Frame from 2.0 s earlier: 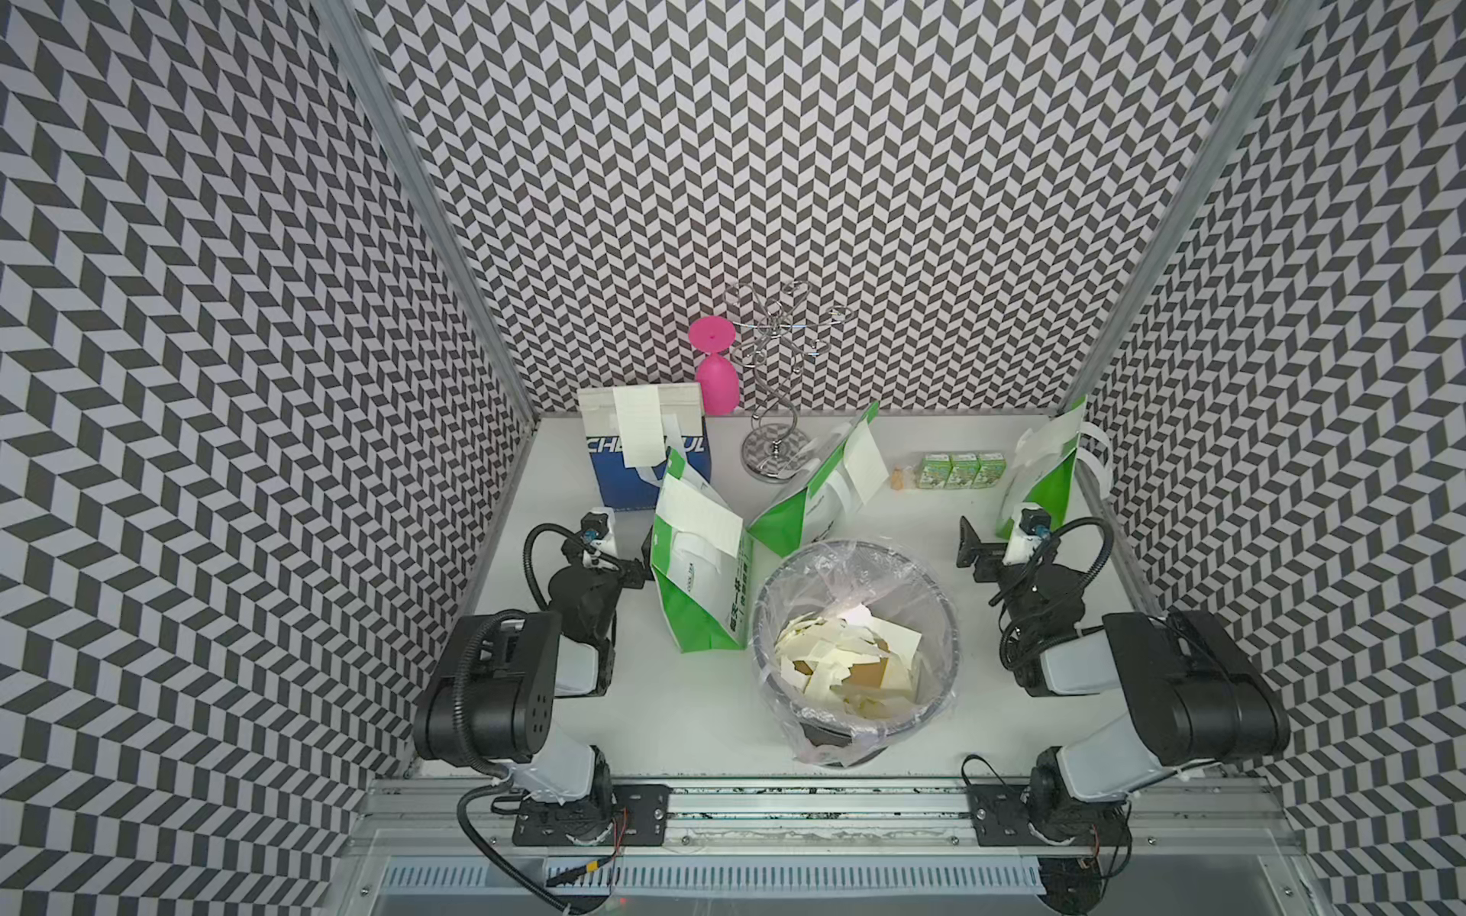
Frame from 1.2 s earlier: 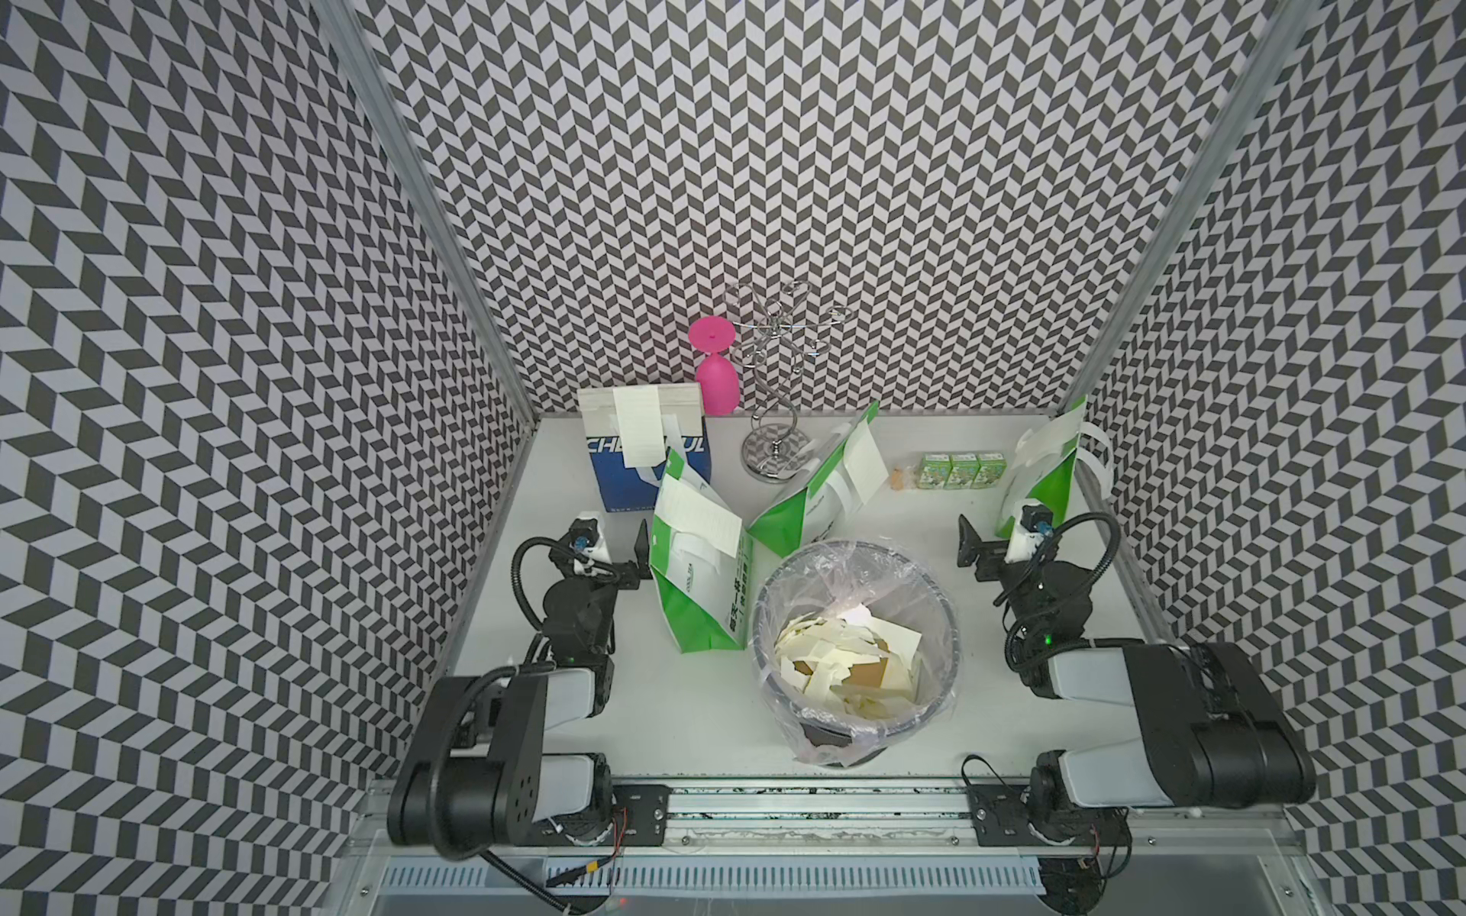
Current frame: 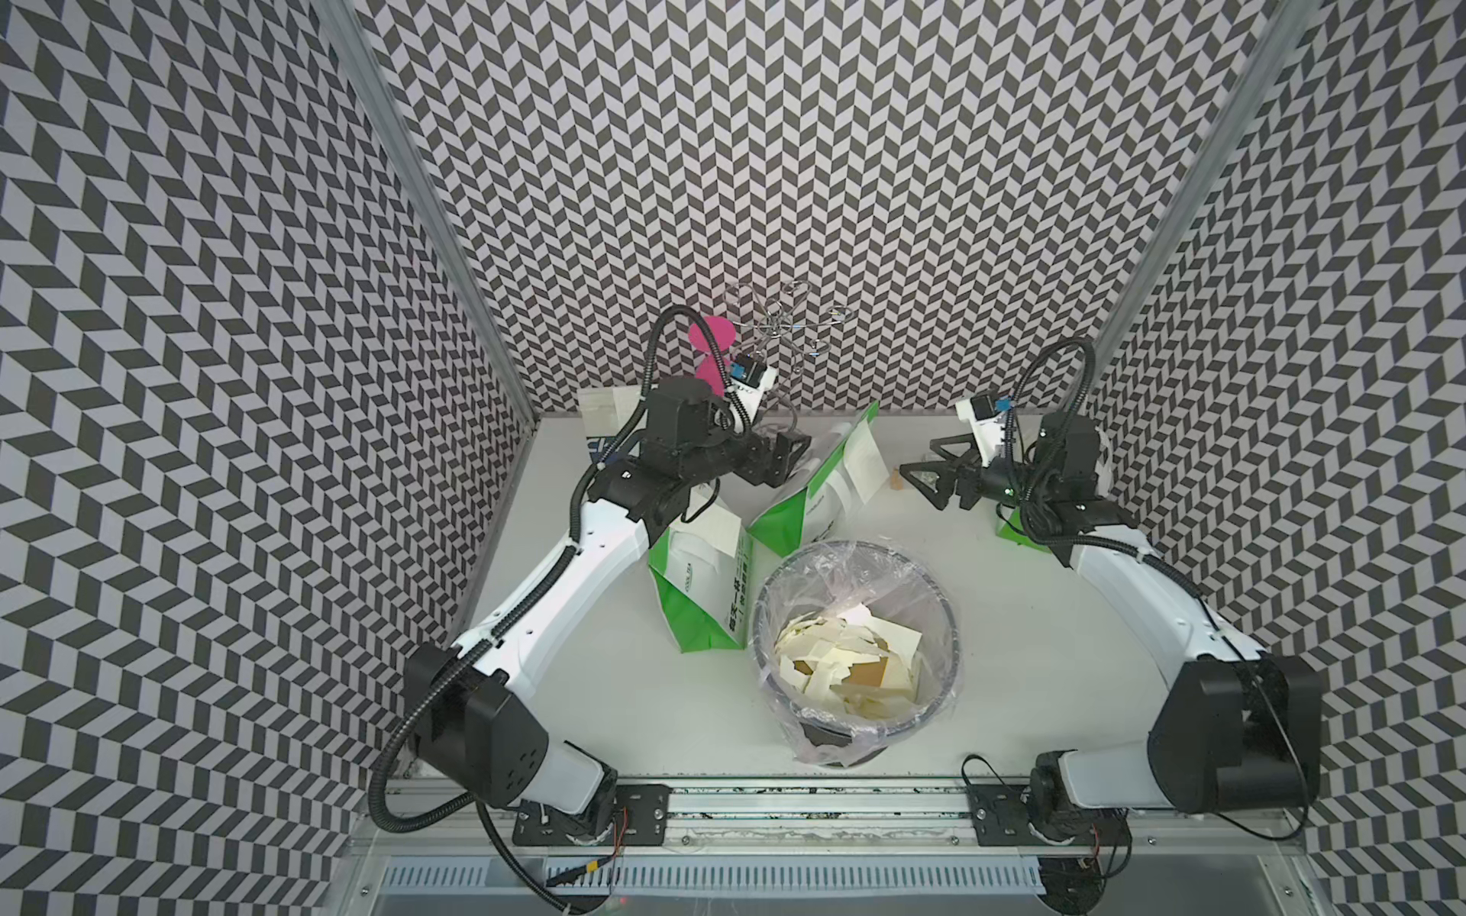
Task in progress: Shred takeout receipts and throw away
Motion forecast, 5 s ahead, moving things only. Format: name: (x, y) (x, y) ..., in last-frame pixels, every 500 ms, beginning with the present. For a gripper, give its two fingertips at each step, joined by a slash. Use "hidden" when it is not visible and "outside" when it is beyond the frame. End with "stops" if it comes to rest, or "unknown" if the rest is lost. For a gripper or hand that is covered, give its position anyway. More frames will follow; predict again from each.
robot's left gripper: (762, 415)/(807, 440) (807, 442)/(840, 463) (820, 459)/(824, 462) (819, 459)/(820, 459) (814, 456)/(816, 457) stops
robot's right gripper: (901, 466)/(928, 447) (872, 462)/(893, 446) (855, 465)/(869, 445) (849, 465)/(853, 454) (850, 458)/(851, 456) (855, 448)/(855, 447) (860, 445)/(860, 445) (864, 445)/(864, 444) (862, 453)/(865, 448) (862, 454)/(878, 434) (850, 451)/(864, 428)

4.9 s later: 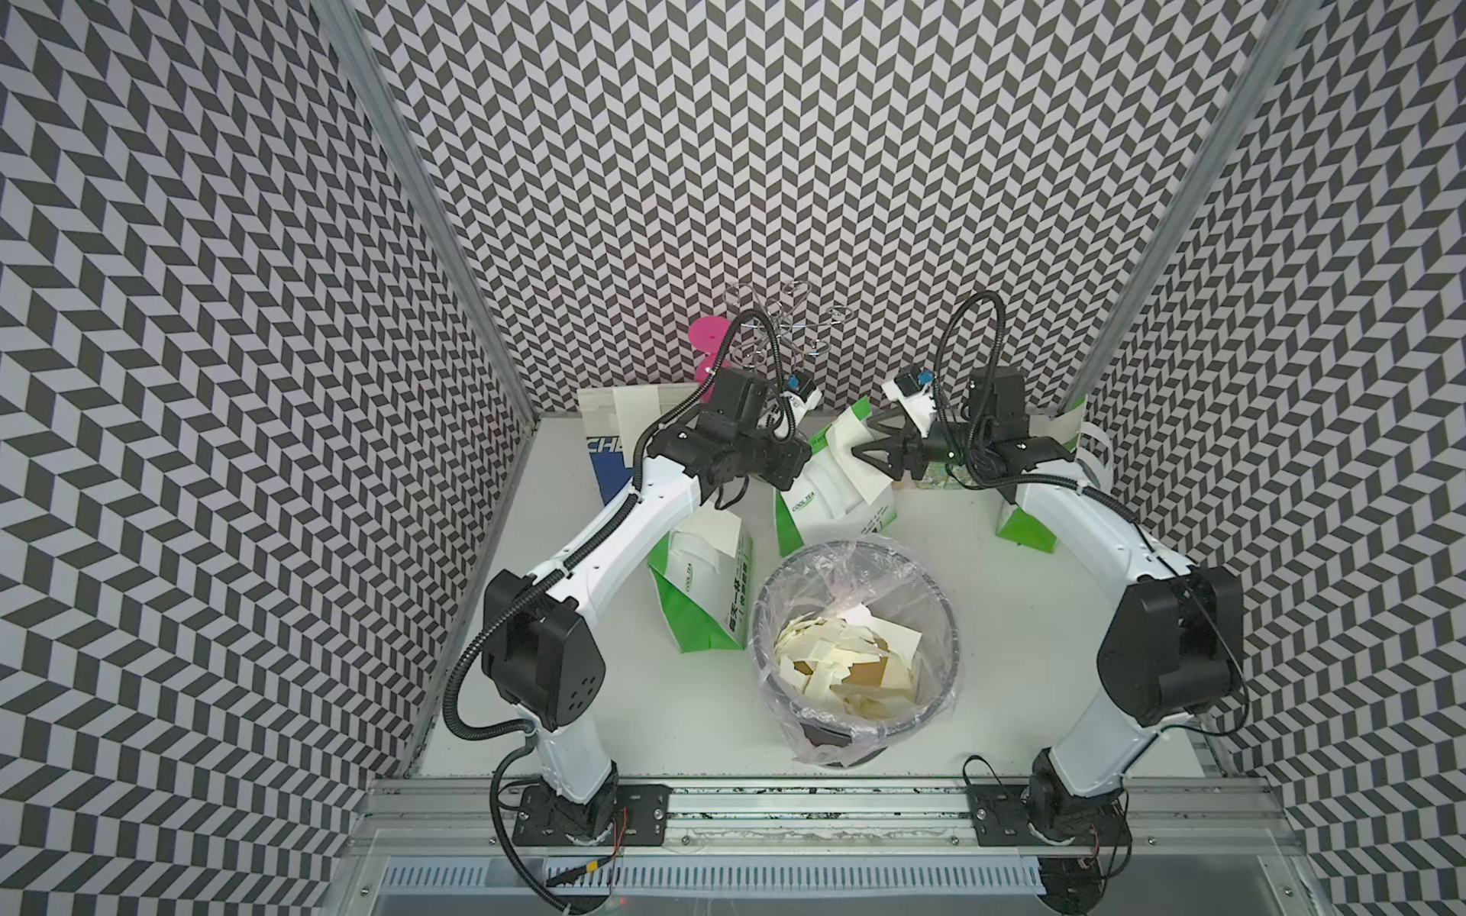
robot's left gripper: (808, 455)/(809, 455) (808, 454)/(809, 455) (807, 454)/(808, 455) (809, 455)/(810, 456) (809, 455)/(810, 455) (807, 455)/(808, 455) (792, 449)/(800, 454) (794, 429)/(822, 448) (802, 391)/(829, 427) (843, 429)/(856, 453) (851, 437)/(852, 439)
robot's right gripper: (852, 448)/(866, 425) (849, 460)/(860, 440) (850, 454)/(860, 433) (841, 457)/(847, 443) (838, 441)/(838, 439) (845, 435)/(845, 434) (859, 426)/(860, 425) (872, 432)/(873, 431) (866, 451)/(866, 449) (860, 463)/(860, 461) (853, 468)/(853, 466)

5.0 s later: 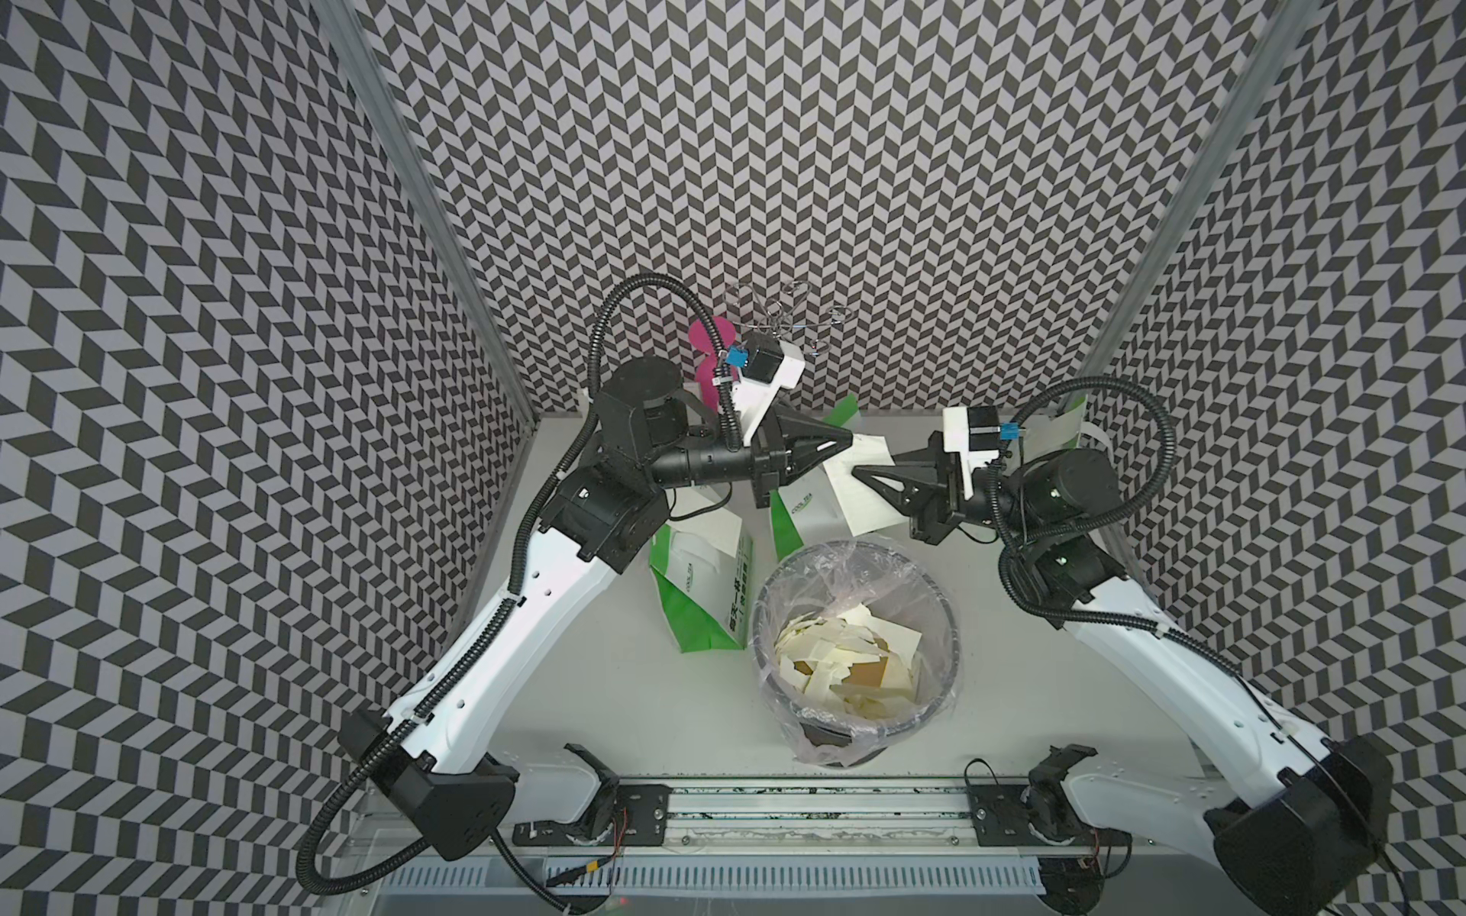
white paper receipt: (866, 483) (856, 493) (847, 485) (845, 498) (865, 511) (864, 510) (809, 498) (806, 488) (845, 518) (853, 516) (857, 508)
robot's left gripper: (851, 437)/(852, 439) (846, 450)/(847, 451) (844, 454)/(845, 455) (842, 448)/(843, 449) (850, 458)/(851, 459) (844, 464)/(844, 465) (795, 439)/(796, 440) (808, 438)/(809, 439) (853, 471)/(854, 472) (863, 470)/(863, 472) (863, 477)/(864, 479)
robot's right gripper: (853, 468)/(853, 466) (853, 471)/(860, 433) (845, 458)/(848, 442) (846, 459)/(846, 458) (857, 478)/(858, 476) (880, 483)/(880, 480) (947, 535)/(948, 532) (869, 585)/(870, 562) (856, 569)/(862, 507) (839, 536)/(837, 510) (834, 505)/(834, 503)

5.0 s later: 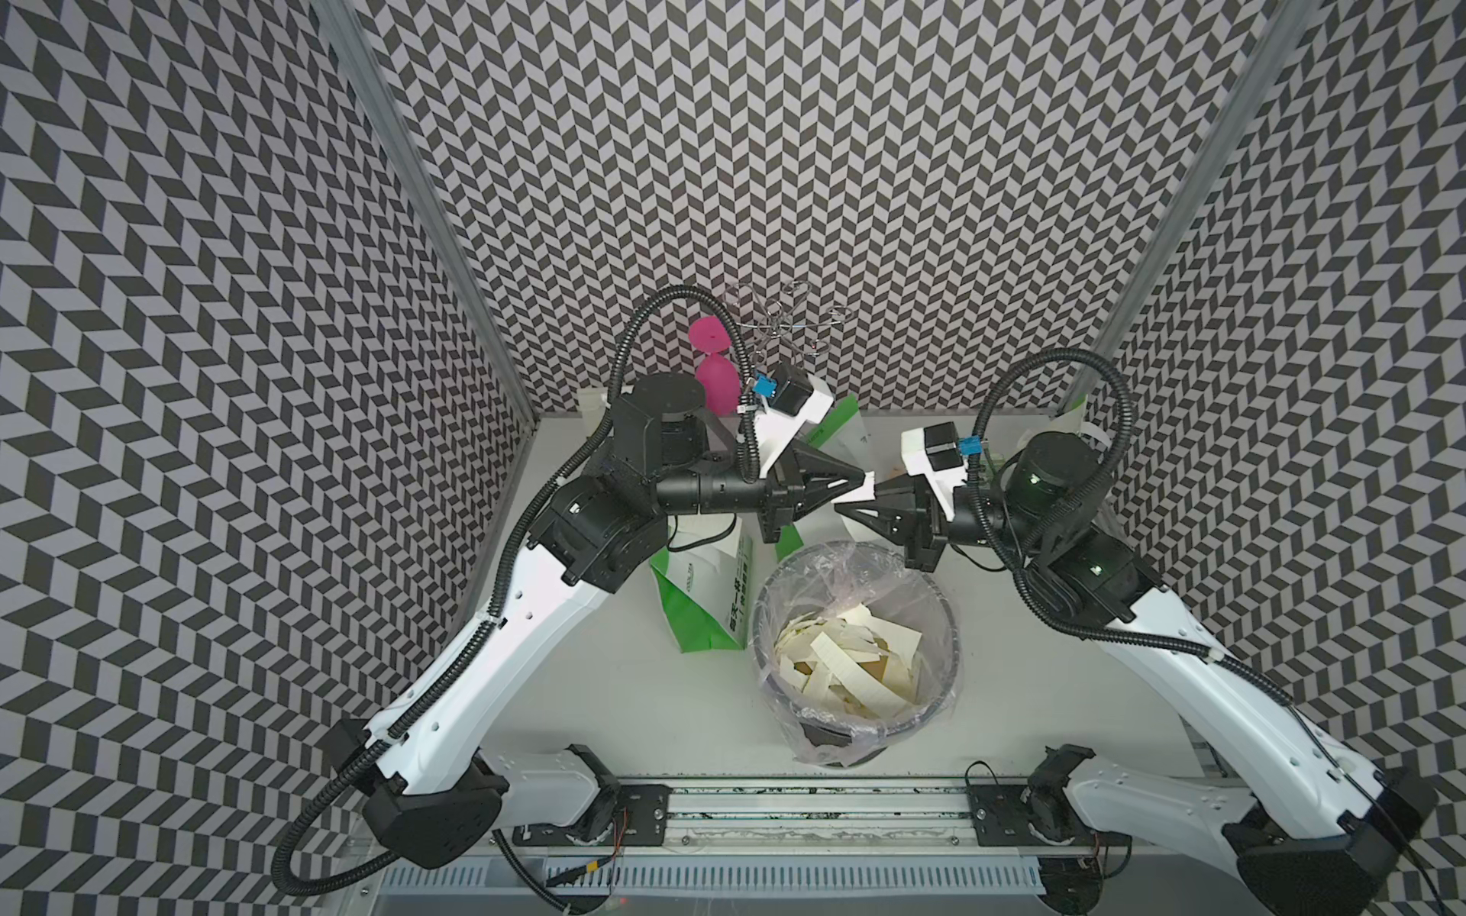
white paper receipt: (857, 508) (852, 511) (850, 511) (859, 514) (889, 512) (899, 526) (905, 522) (909, 520) (903, 528) (897, 516) (884, 506)
robot's left gripper: (863, 477)/(864, 479) (866, 484)/(871, 496) (866, 487)/(867, 488) (850, 488)/(851, 489) (859, 544)/(863, 549) (854, 527)/(878, 572) (889, 515)/(901, 552) (906, 533)/(906, 535) (874, 504)/(884, 543) (894, 523)/(897, 547) (897, 535)/(897, 536)
robot's right gripper: (834, 505)/(834, 503) (830, 510)/(830, 508) (828, 509)/(828, 507) (845, 508)/(846, 506) (880, 492)/(881, 490) (865, 504)/(865, 503) (875, 499)/(875, 498) (876, 499)/(876, 497) (874, 496)/(874, 495) stops

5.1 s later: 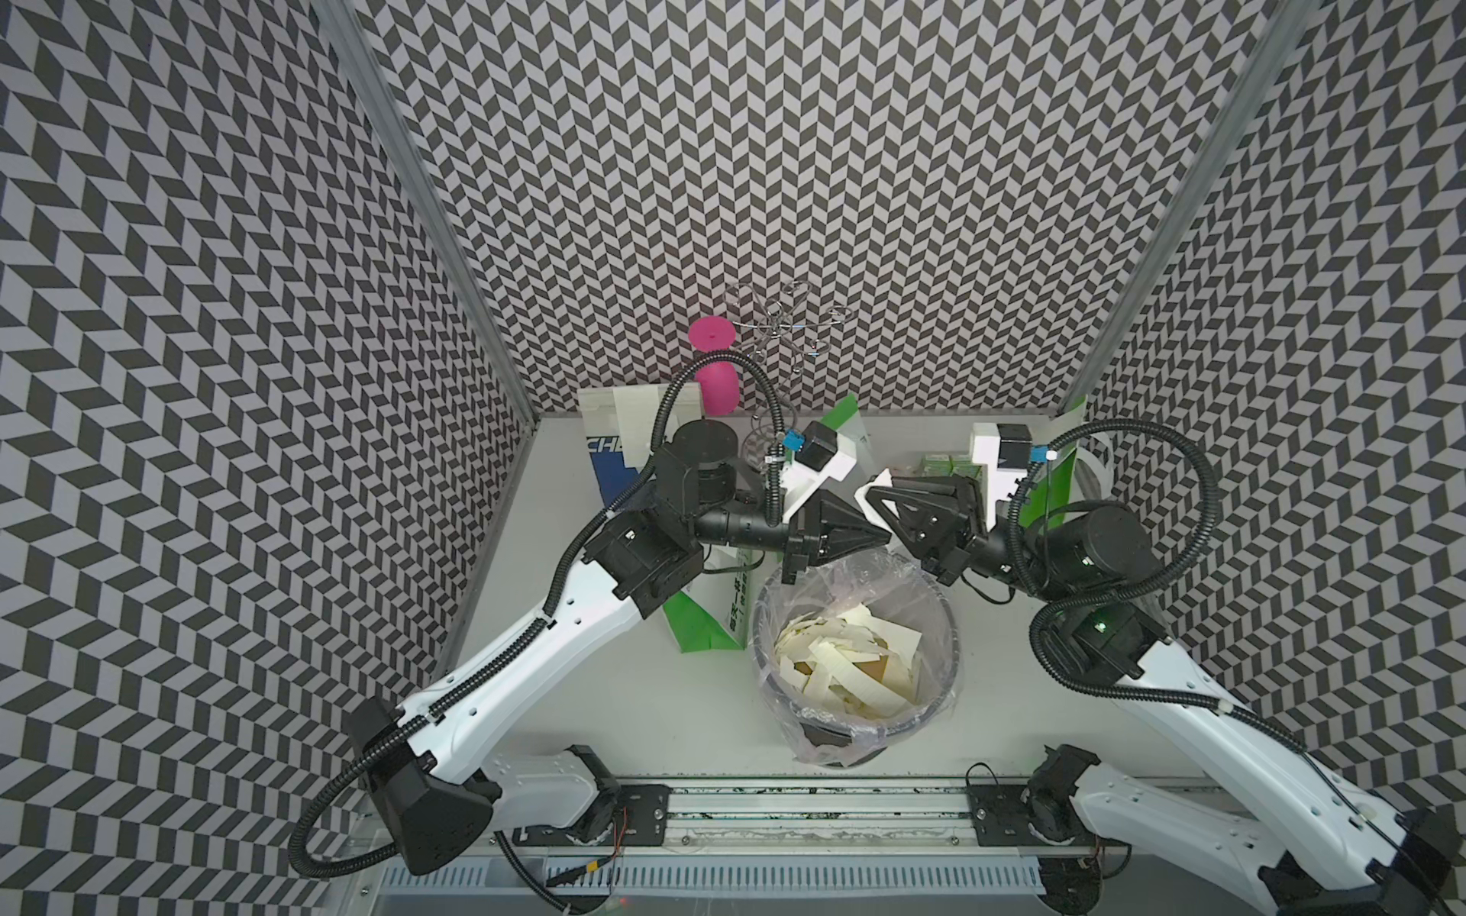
white paper receipt: (880, 504) (868, 504) (866, 504) (869, 505) (871, 506) (873, 507) (872, 507) (874, 495) (880, 501) (862, 592) (847, 649)
robot's left gripper: (889, 534)/(889, 535) (869, 531)/(869, 532) (862, 537)/(862, 538) (859, 525)/(862, 534) (865, 510)/(874, 541) (866, 503)/(873, 533) (871, 524)/(872, 526) (880, 509)/(881, 511) (899, 533)/(900, 535) (837, 585)/(841, 597) (782, 529)/(807, 562)
robot's right gripper: (869, 489)/(870, 481) (869, 498)/(873, 472) (850, 508)/(850, 486) (849, 502)/(849, 501) (852, 501)/(852, 500) (853, 500)/(853, 499) (854, 497)/(854, 496) (857, 483)/(858, 481) (865, 463)/(865, 462) (853, 535)/(859, 522) (847, 575)/(868, 530)

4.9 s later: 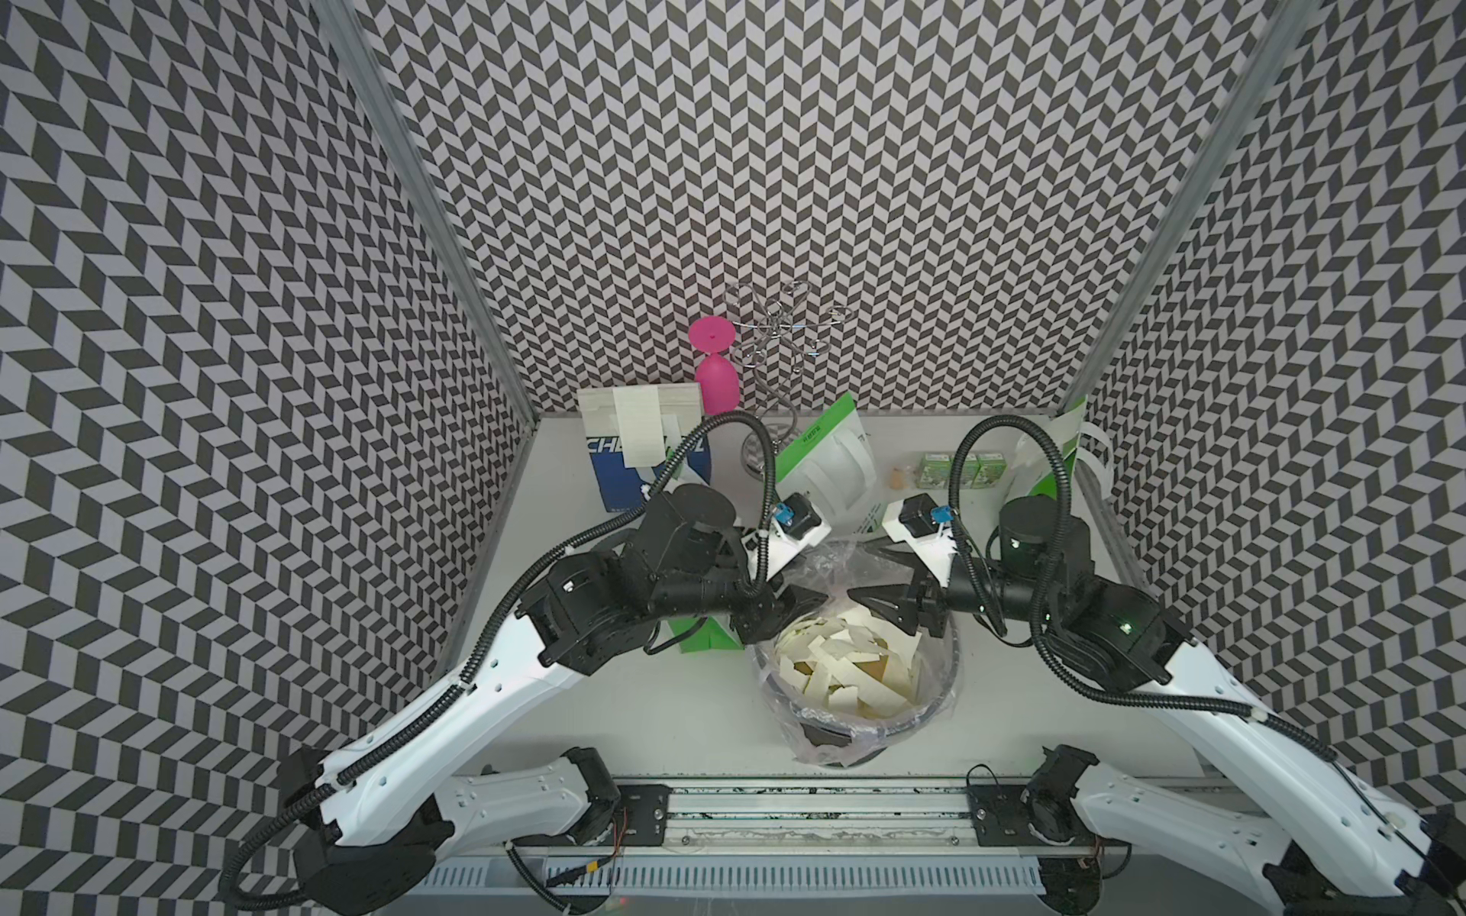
green and white takeout bag: (827, 481) (818, 476) (781, 468) stops
white paper receipt: hidden (701, 515) (701, 515) (712, 525) (723, 532) (725, 534) (725, 534) (726, 535) (729, 537) (736, 533) (747, 534)
robot's left gripper: (803, 561)/(823, 597) (690, 480)/(729, 501) (638, 520)/(670, 529) (667, 536)/(669, 536) (681, 532)/(682, 533) stops
robot's right gripper: (848, 590)/(864, 551) (806, 504)/(833, 465) (758, 502)/(778, 468) (747, 508)/(767, 476) (725, 510)/(739, 479) (712, 522)/(721, 496) (715, 503)/(729, 472) (711, 514)/(720, 486) (710, 521)/(716, 500) (706, 519)/(708, 512) (715, 519)/(715, 518)

